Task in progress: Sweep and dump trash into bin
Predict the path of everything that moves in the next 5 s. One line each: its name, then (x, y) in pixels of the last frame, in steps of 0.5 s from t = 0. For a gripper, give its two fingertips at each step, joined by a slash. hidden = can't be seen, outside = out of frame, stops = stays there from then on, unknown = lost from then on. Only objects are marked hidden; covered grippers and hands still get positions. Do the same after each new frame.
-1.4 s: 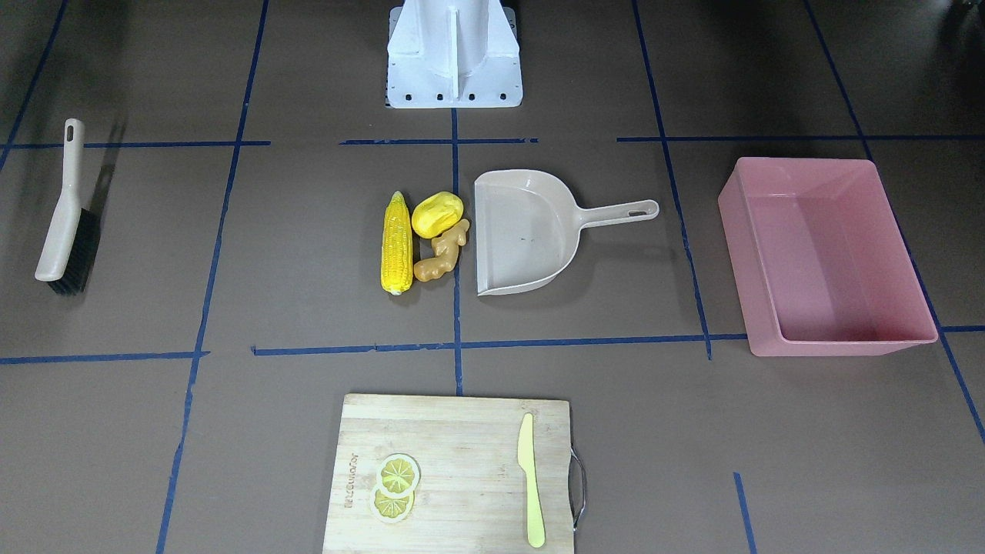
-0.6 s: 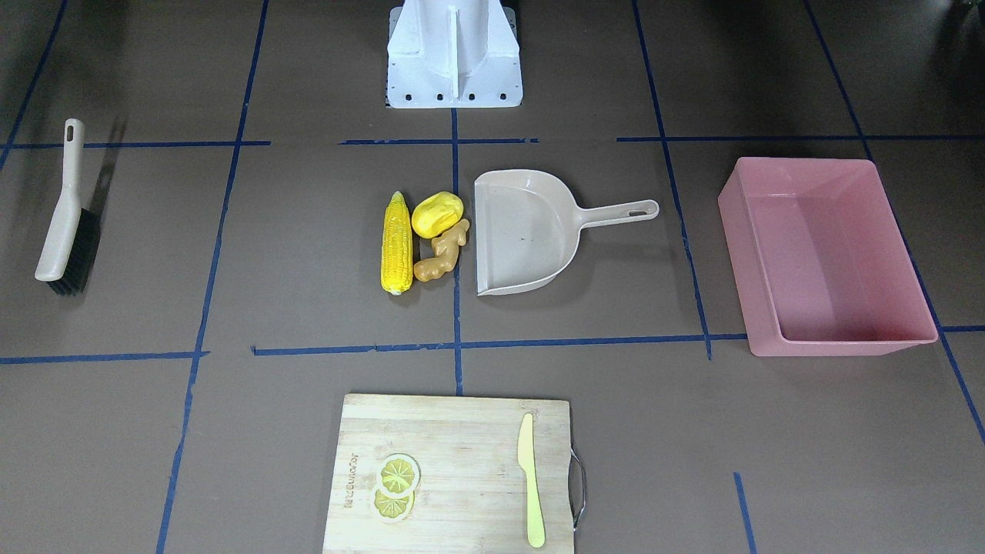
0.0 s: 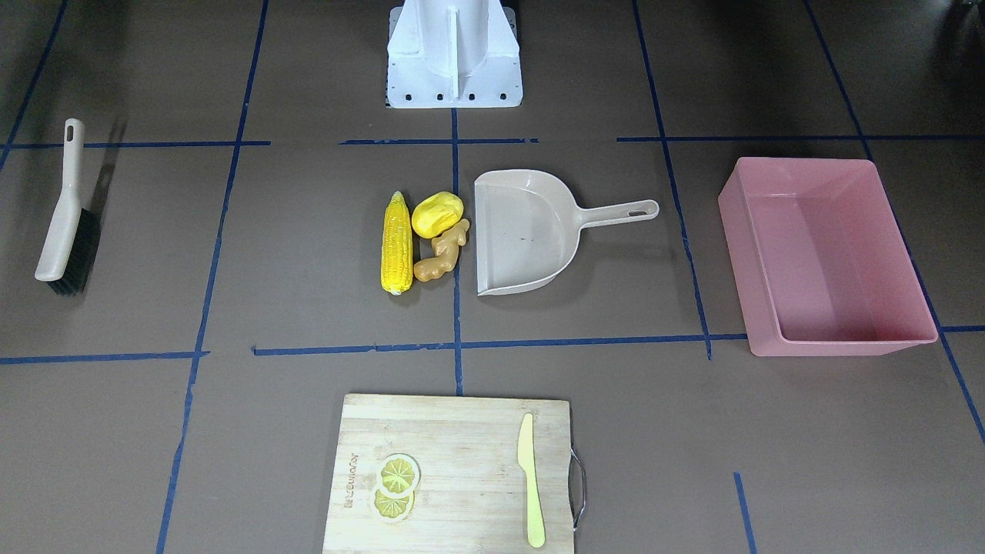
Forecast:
white hand brush with black bristles: (68, 223) (68, 223) (68, 223) (68, 223) (68, 223) (68, 223) (68, 223) (104, 227) (148, 231) (209, 233) (270, 235)
robot's left gripper: outside outside outside outside (868, 200)/(813, 173) (742, 224)/(694, 187) (662, 230)/(627, 189) (643, 239)/(623, 194) (632, 240)/(616, 195) (626, 241)/(613, 199) (624, 233)/(617, 208)
robot's right gripper: outside outside (75, 175)/(26, 177) (101, 169)/(51, 168) (117, 168)/(65, 167) (118, 167)/(68, 167) (118, 169)/(78, 169) (117, 169)/(101, 170) (180, 178)/(166, 181) (247, 186)/(233, 190) (291, 179)/(277, 184)

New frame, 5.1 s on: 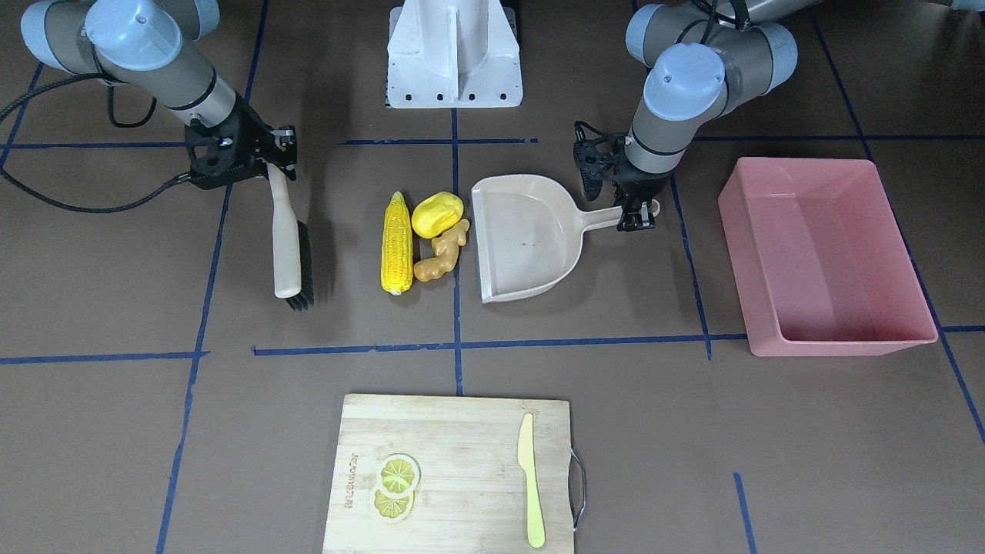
white hand brush with black bristles: (288, 235) (307, 229) (327, 222) (347, 216) (350, 214) (352, 213) (360, 216) (370, 218) (382, 215) (394, 213) (384, 209)
white dustpan: (536, 234) (534, 237) (533, 240) (531, 243) (532, 246) (534, 249) (522, 239) (506, 231) (491, 235) (476, 239) (460, 242)
yellow corn cob: (397, 245) (397, 245) (397, 245) (397, 245) (397, 245) (397, 245) (395, 245) (398, 246) (412, 249) (426, 252) (433, 254)
yellow oval potato: (437, 214) (437, 213) (436, 213) (436, 212) (436, 212) (436, 212) (434, 212) (435, 212) (445, 212) (454, 211) (458, 211)
tan ginger root: (443, 252) (442, 253) (441, 253) (440, 254) (440, 254) (440, 254) (439, 254) (440, 254) (450, 255) (459, 256) (465, 258)
robot's left gripper: (624, 229)/(620, 213) (623, 230)/(619, 214) (616, 229)/(612, 213) (618, 234)/(614, 218) (624, 241)/(620, 226) (622, 238)/(618, 222) (610, 225)/(606, 210) (587, 218)/(582, 202) (555, 223)/(550, 208) (542, 223)/(537, 208) (540, 230)/(534, 215)
robot's right gripper: (304, 176)/(290, 181) (333, 170)/(318, 174) (353, 161)/(339, 163) (359, 154)/(345, 155) (364, 150)/(350, 151) (365, 152)/(351, 153) (373, 155)/(359, 156) (387, 158)/(373, 160) (410, 157)/(396, 159) (417, 152)/(402, 155) (398, 152)/(383, 154)

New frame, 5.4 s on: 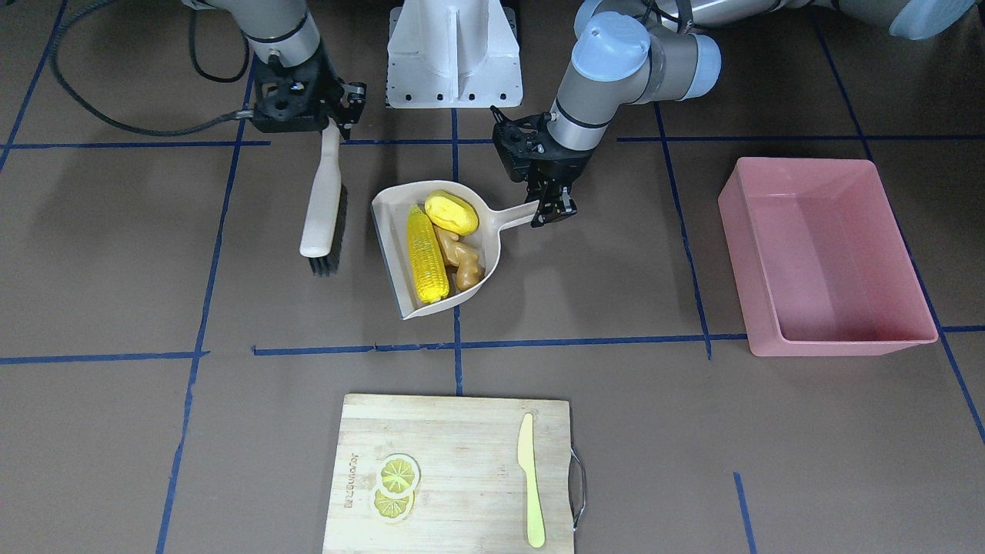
white hand brush with black bristles: (325, 203) (219, 220) (113, 238) (55, 246) (46, 246) (37, 246) (40, 243) (40, 240) stops
white dustpan: (446, 243) (588, 245) (729, 247) (831, 247) (894, 245) (957, 243) (950, 239) (861, 232) (760, 225) (660, 218) (592, 218)
yellow corn cob: (426, 255) (570, 255) (713, 255) (785, 256) (786, 258) (786, 260) (766, 256) stops
yellow oval potato: (451, 212) (580, 209) (709, 205) (795, 205) (839, 209) (882, 212) (828, 273) (820, 281) stops
tan ginger root: (460, 260) (608, 257) (756, 254) (843, 250) (866, 246) (889, 242) (797, 299) (786, 305) stops
robot's left gripper: (536, 227)/(530, 212) (600, 220)/(589, 205) (768, 210)/(751, 194) (964, 178)/(943, 163) outside outside outside outside (917, 204)/(900, 188) (747, 210)/(741, 192) (658, 211)/(656, 194)
robot's right gripper: (354, 137)/(338, 138) (260, 155)/(243, 154) (142, 174)/(122, 174) (94, 177)/(75, 177) (81, 179)/(61, 179) (81, 179)/(61, 179) (85, 176)/(65, 176) (83, 167)/(63, 167) stops

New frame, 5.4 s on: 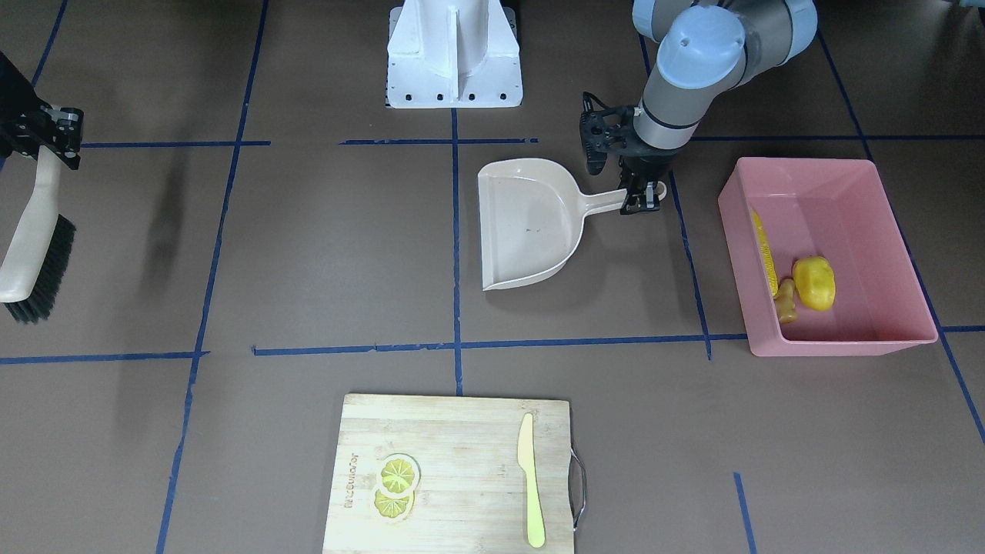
robot's left gripper: (626, 213)/(623, 197) (616, 214)/(613, 197) (614, 219)/(611, 202) (614, 225)/(608, 181) (658, 227)/(634, 183) (789, 248)/(737, 213) (851, 247)/(789, 222) (856, 246)/(794, 221) (854, 248)/(792, 223) (853, 249)/(791, 224) (889, 249)/(823, 226)
robot's right gripper: (83, 169)/(63, 170) (87, 182)/(67, 183) (88, 184)/(68, 185) (90, 184)/(71, 185) (81, 180)/(62, 181) (68, 182)/(51, 183) (70, 185)/(55, 186) (76, 179)/(62, 181) (85, 174)/(71, 176) (92, 171)/(60, 176) (65, 174)/(14, 181)

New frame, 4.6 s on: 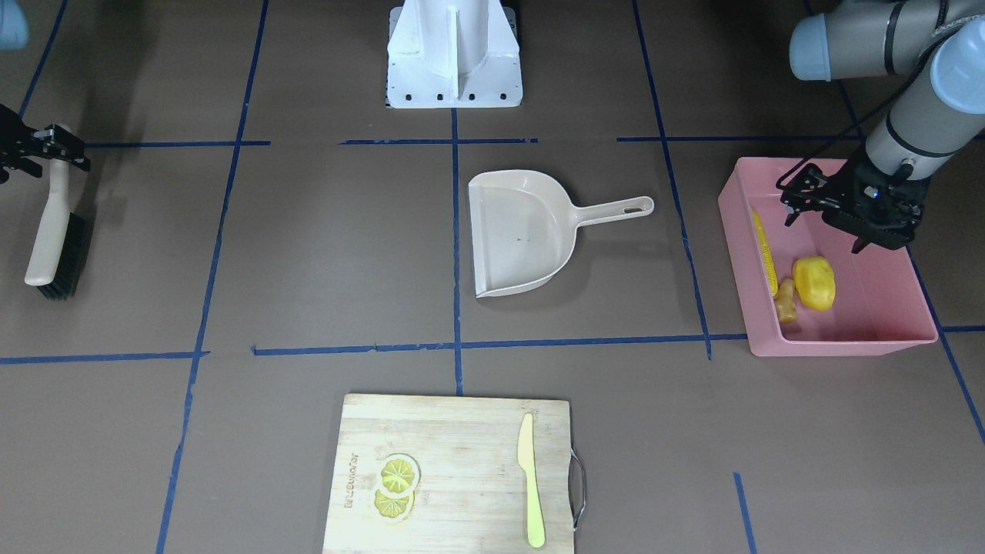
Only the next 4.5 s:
robot's left gripper: (853, 249)/(791, 224) (907, 246)/(840, 225) outside/(945, 224) outside outside outside outside outside stops
robot's right gripper: (94, 170)/(55, 176) (53, 176)/(1, 182) outside outside outside outside outside outside outside outside

